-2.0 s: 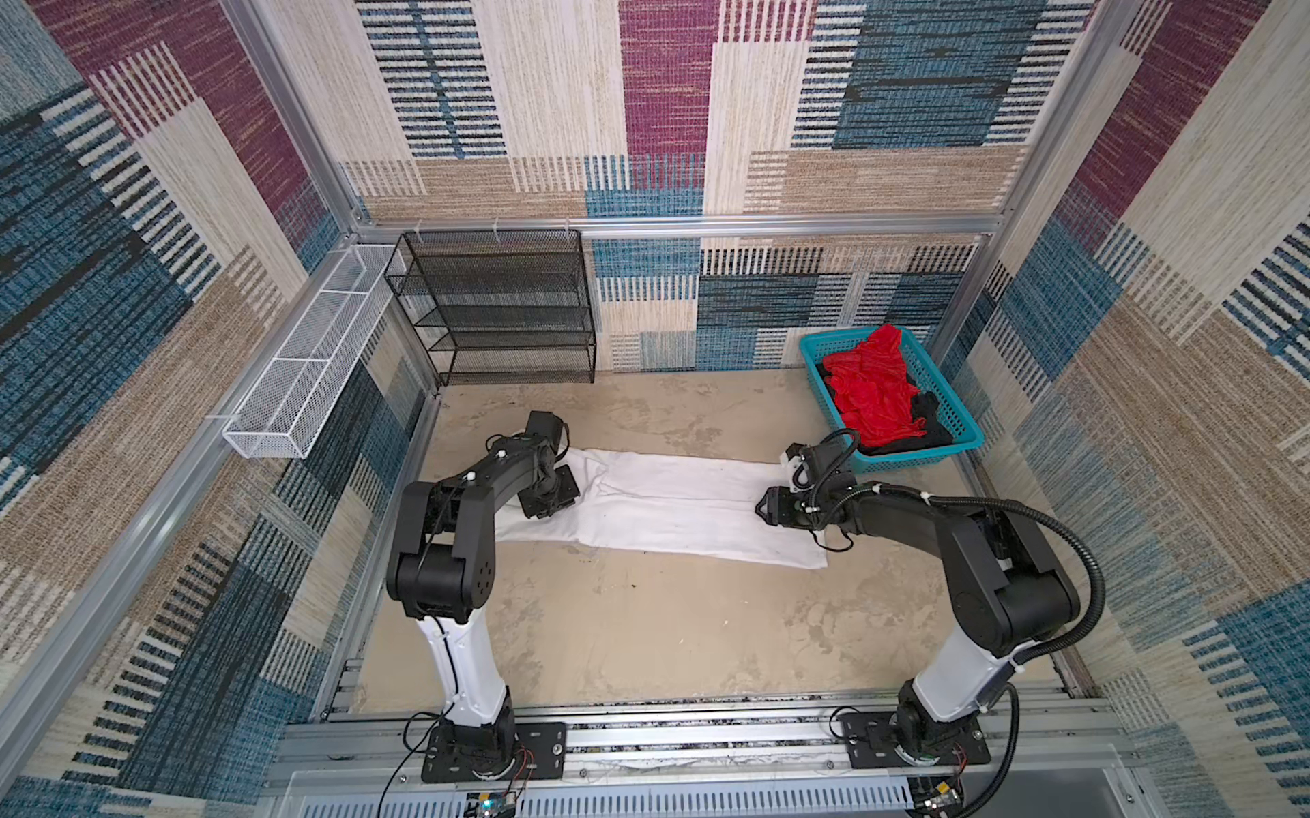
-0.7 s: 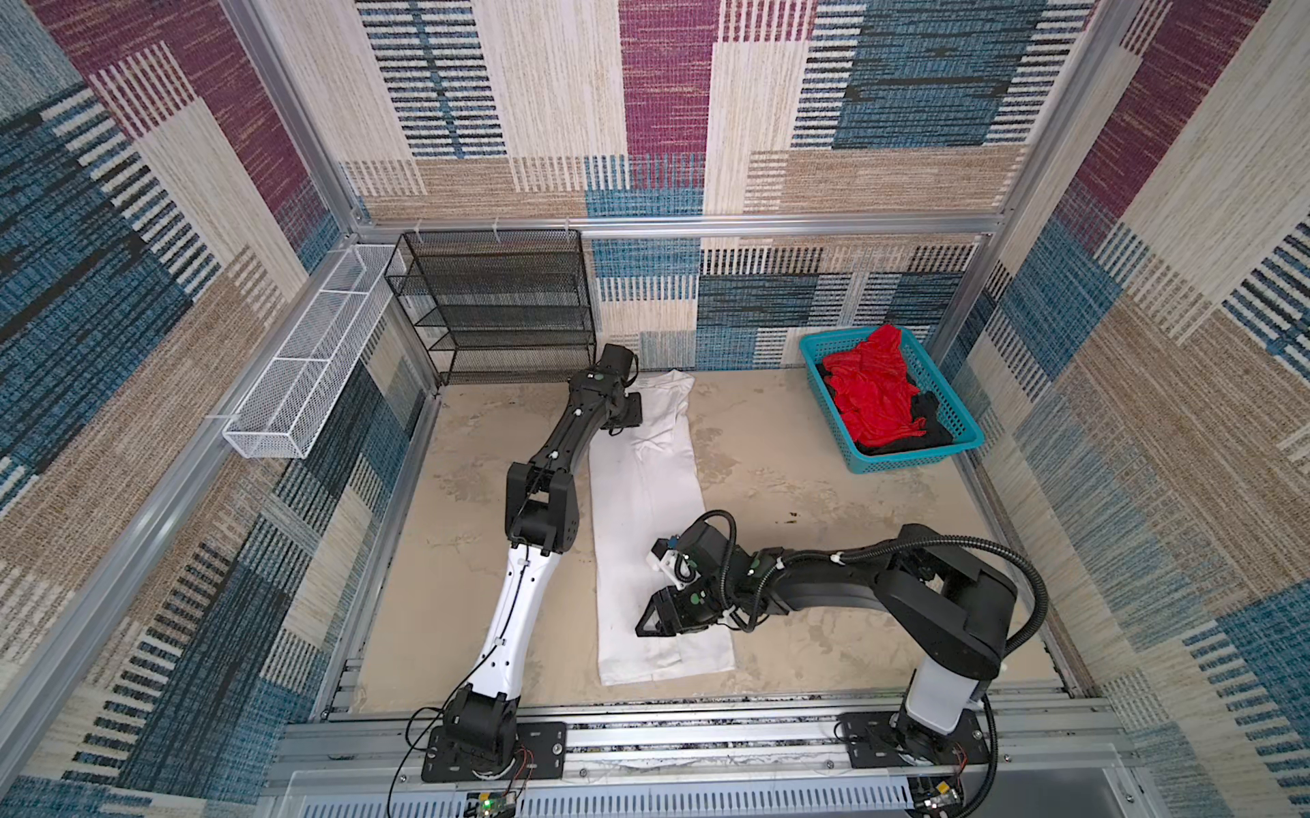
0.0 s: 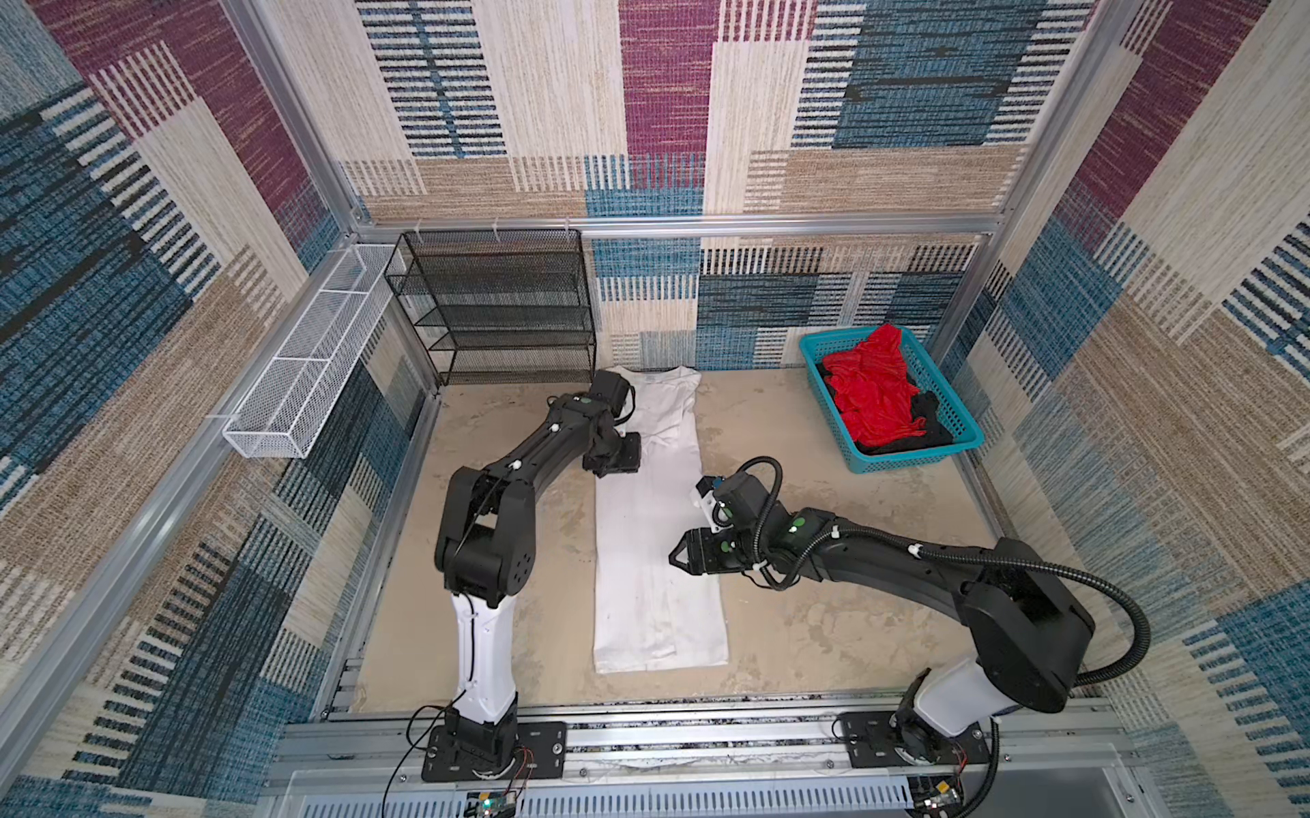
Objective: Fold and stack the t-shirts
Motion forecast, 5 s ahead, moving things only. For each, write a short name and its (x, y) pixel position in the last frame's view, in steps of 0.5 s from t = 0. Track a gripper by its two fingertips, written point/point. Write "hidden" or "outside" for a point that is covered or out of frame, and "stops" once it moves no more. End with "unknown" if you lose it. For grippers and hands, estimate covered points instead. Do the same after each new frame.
white t-shirt: (655, 526) (655, 526) (655, 526) (655, 526) (655, 526) (655, 526) (655, 526) (655, 527) (655, 529) (654, 520) (651, 496)
left gripper: (637, 464)/(626, 472) (632, 544)/(622, 552) (632, 601)/(622, 609) (621, 632)/(612, 640) (609, 663)/(602, 671) (610, 662)/(604, 671) (613, 660)/(606, 668) (612, 658)/(607, 666) (605, 656)/(601, 663) (599, 639)/(597, 645) (603, 598)/(601, 604)
right gripper: (669, 556)/(673, 562) (686, 589)/(692, 595) (700, 630)/(706, 636) (707, 642)/(713, 648) (714, 654)/(720, 660) (718, 655)/(724, 661) (722, 656)/(728, 662) (725, 656)/(731, 663) (727, 646)/(731, 652) (726, 613)/(730, 619) (718, 572)/(721, 578)

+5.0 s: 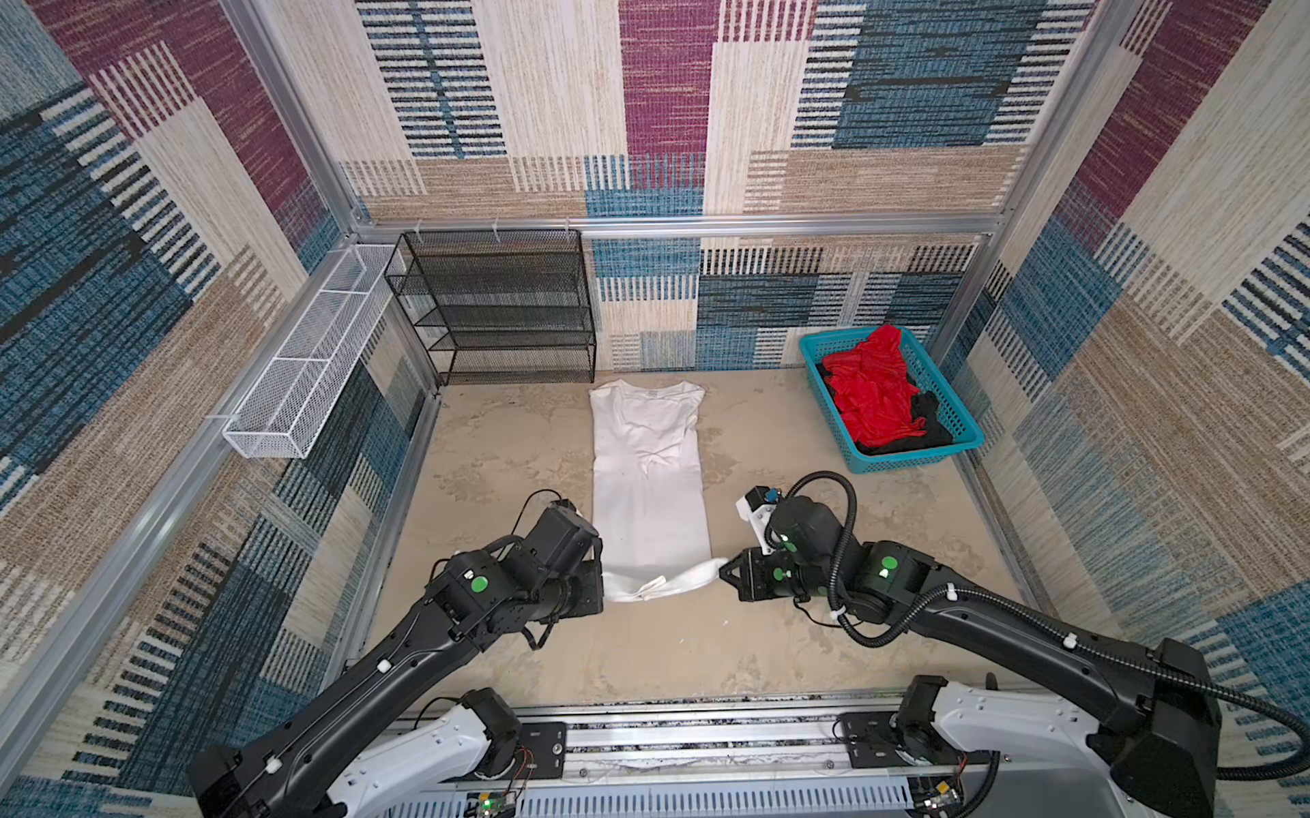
left gripper: (604, 595)/(602, 601) (608, 544)/(606, 550) (610, 503)/(608, 509) (609, 486)/(607, 493) (608, 475)/(606, 481) (610, 469)/(606, 477) (612, 488)/(606, 496) (616, 484)/(609, 492) (613, 504)/(606, 514) (621, 551)/(615, 560) (622, 560)/(616, 568)
right gripper: (718, 569)/(720, 575) (716, 526)/(720, 532) (714, 497)/(718, 503) (708, 480)/(712, 486) (701, 472)/(705, 478) (695, 469)/(699, 475) (689, 481)/(694, 489) (677, 483)/(683, 489) (683, 493)/(687, 501) (689, 548)/(695, 554) (700, 552)/(706, 559)

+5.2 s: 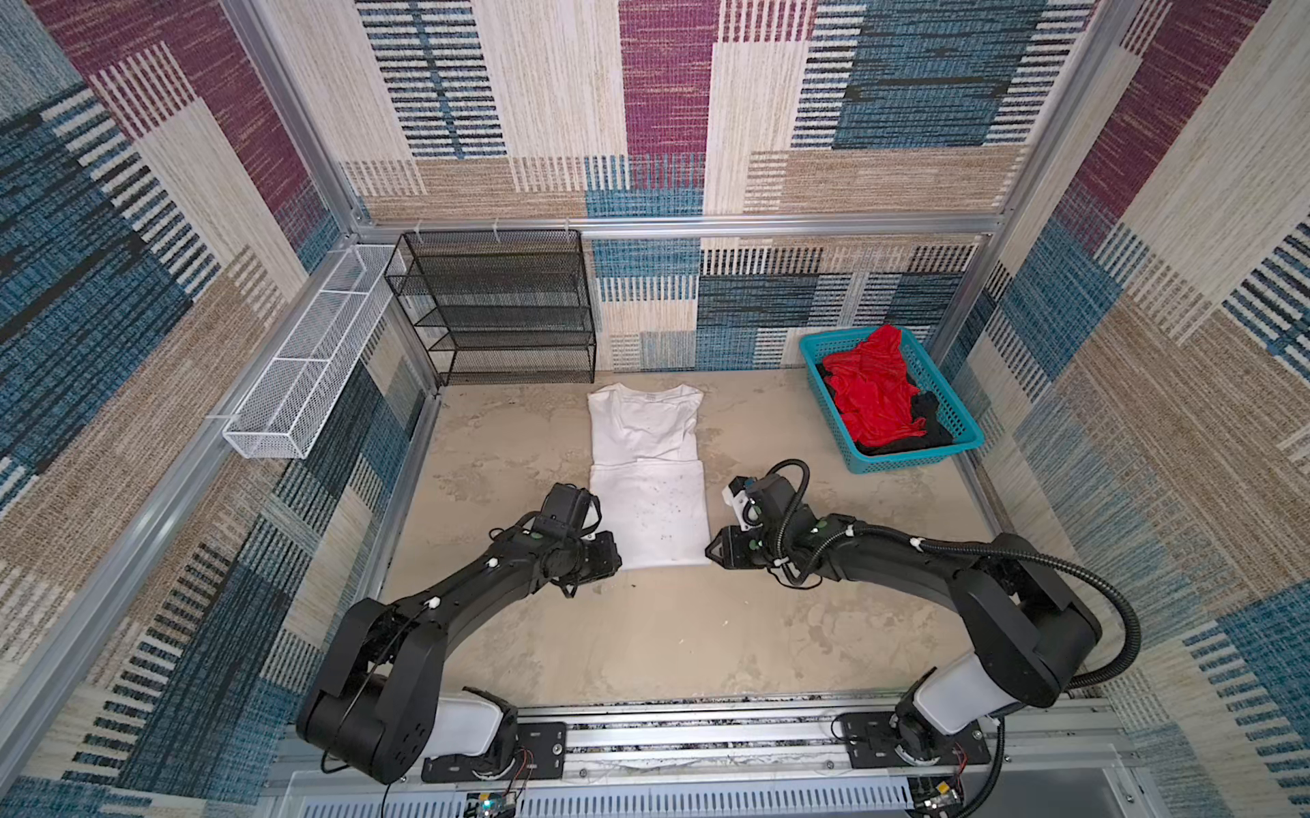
left gripper: (622, 560)/(616, 569) (669, 550)/(663, 558) (657, 553)/(651, 561) (626, 558)/(621, 566) (613, 536)/(609, 544) (612, 492)/(606, 500) (608, 484)/(602, 493) (602, 489)/(596, 498) (598, 496)/(592, 506) (599, 521)/(593, 531) (601, 547)/(595, 555)
right gripper: (704, 550)/(710, 558) (677, 542)/(683, 550) (683, 550)/(690, 557) (689, 549)/(694, 556) (681, 518)/(685, 526) (665, 469)/(669, 476) (662, 453)/(666, 460) (662, 449)/(667, 457) (665, 452)/(669, 460) (677, 495)/(682, 502) (690, 538)/(696, 545)

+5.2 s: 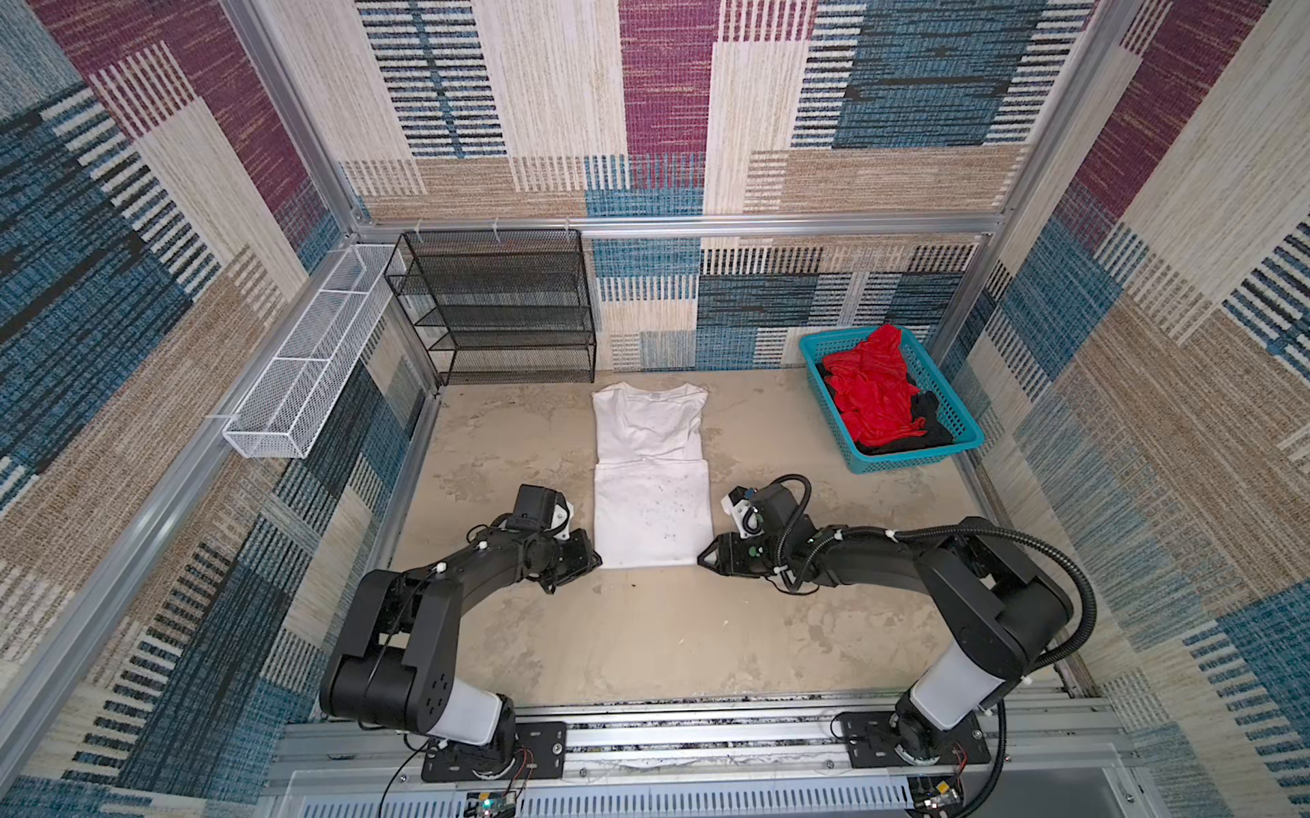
white t-shirt: (651, 476) (651, 476) (651, 476) (651, 492) (651, 507) (657, 540) (657, 525) (659, 523) (657, 520) stops
left gripper: (602, 558)/(596, 566) (600, 558)/(596, 566) (600, 560)/(596, 566) (602, 576)/(598, 582) (604, 591)/(600, 597) (596, 624)/(592, 630) (596, 561)/(593, 567) (599, 512)/(597, 518) (601, 479)/(598, 485) (606, 466)/(602, 473) (612, 458)/(608, 466)
right gripper: (696, 558)/(702, 564) (692, 550)/(696, 558) (700, 556)/(704, 562) (704, 567)/(708, 574) (708, 579)/(712, 585) (727, 599)/(731, 607) (725, 550)/(727, 556) (721, 506)/(725, 512) (712, 479)/(716, 485) (706, 469)/(710, 475) (700, 462)/(704, 468)

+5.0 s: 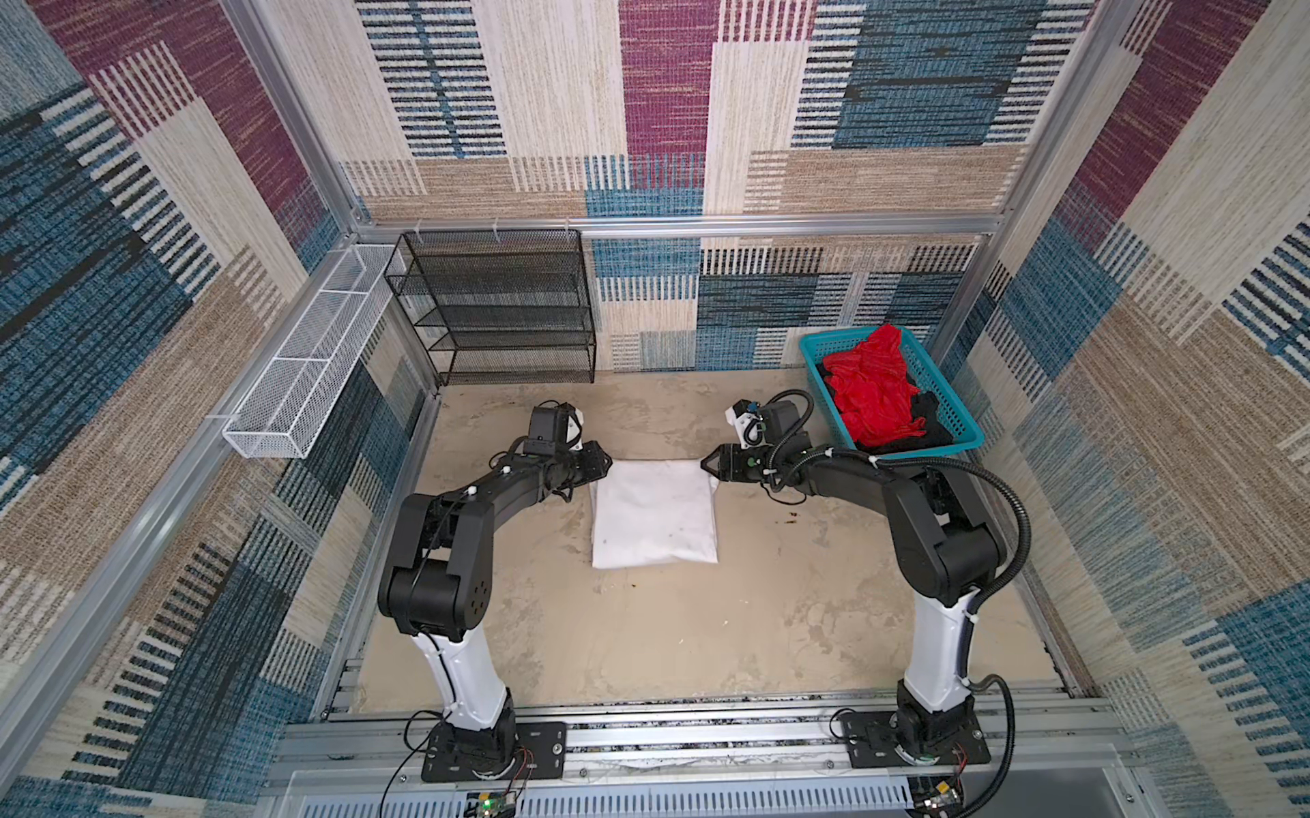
left gripper: (612, 458)/(608, 466) (620, 457)/(614, 466) (617, 459)/(612, 468) (616, 473)/(612, 482) (623, 498)/(619, 506) (626, 513)/(622, 521) (624, 530)/(619, 539) (629, 541)/(625, 549) (630, 558)/(626, 566) (625, 551)/(621, 559) (613, 542)/(608, 550)
right gripper: (700, 462)/(704, 468) (689, 459)/(695, 468) (691, 460)/(697, 469) (693, 472)/(697, 480) (685, 494)/(689, 502) (684, 506)/(688, 514) (697, 524)/(703, 532) (693, 538)/(699, 546) (695, 551)/(701, 559) (660, 534)/(666, 540) (641, 552)/(647, 558)

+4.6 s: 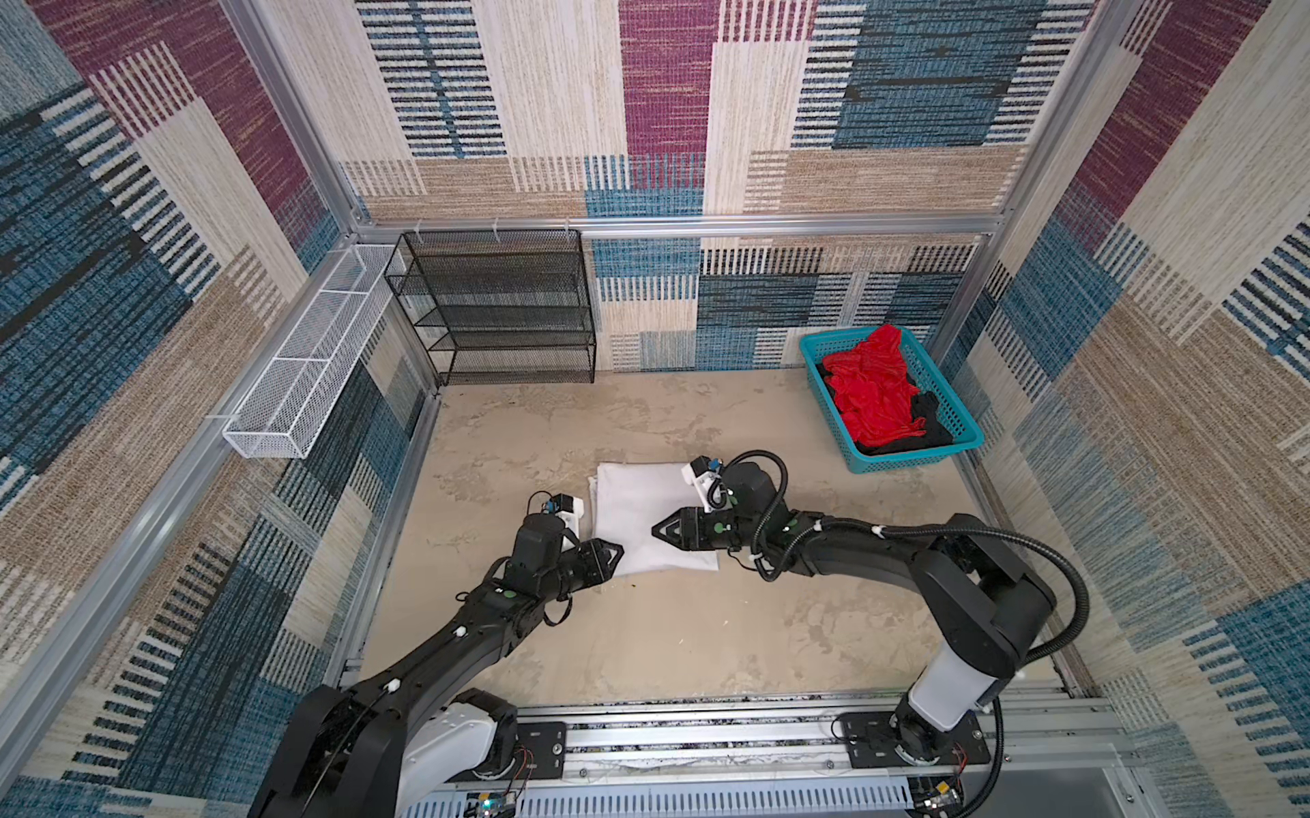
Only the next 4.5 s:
white t-shirt: (655, 517) (655, 517) (655, 517) (655, 517) (655, 517) (646, 496) (604, 471) (539, 460) (505, 463) (497, 464)
left gripper: (624, 548)/(620, 556) (611, 541)/(607, 549) (603, 512)/(599, 520) (612, 502)/(607, 508) (612, 503)/(607, 510) (606, 469)/(602, 477) (570, 437)/(565, 445) (504, 432)/(498, 440) (466, 438)/(460, 447) (467, 447)/(461, 455)
right gripper: (651, 530)/(657, 536) (639, 555)/(645, 561) (632, 542)/(638, 550) (643, 555)/(649, 562) (644, 546)/(650, 553) (644, 527)/(650, 535) (647, 522)/(653, 530) (650, 529)/(654, 537) stops

